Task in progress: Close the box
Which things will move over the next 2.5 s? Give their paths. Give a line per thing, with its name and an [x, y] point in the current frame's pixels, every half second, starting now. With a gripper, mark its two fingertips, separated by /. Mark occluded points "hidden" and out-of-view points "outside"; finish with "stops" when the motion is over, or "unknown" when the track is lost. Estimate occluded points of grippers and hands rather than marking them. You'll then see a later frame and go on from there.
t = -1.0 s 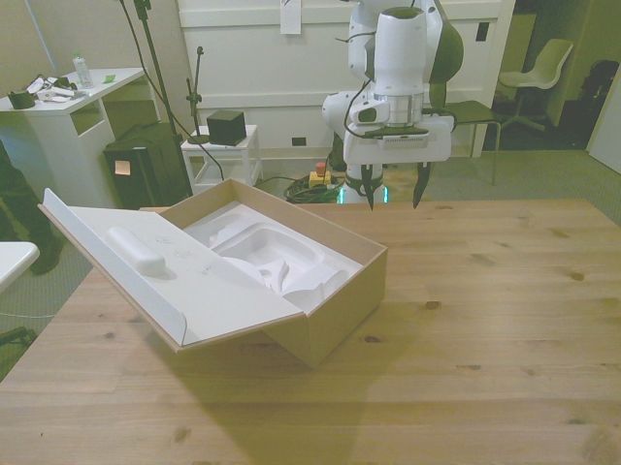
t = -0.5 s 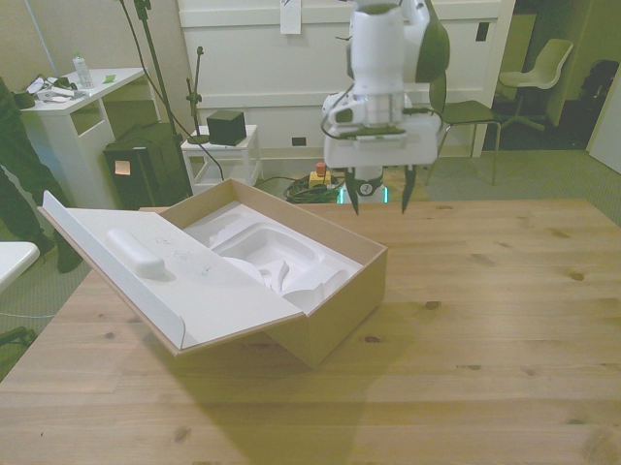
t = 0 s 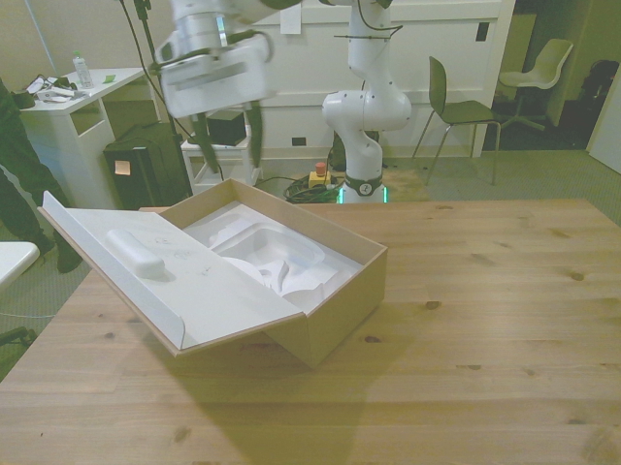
brown cardboard box with hinged lid: [229, 268] [229, 268] [229, 268] [229, 268] [249, 268] [277, 266]
gripper: [228, 168]/[267, 162] [82, 164]/[104, 163] outside/[5, 152] outside/[10, 207] [71, 254]/[100, 251] [399, 305]/[480, 284]

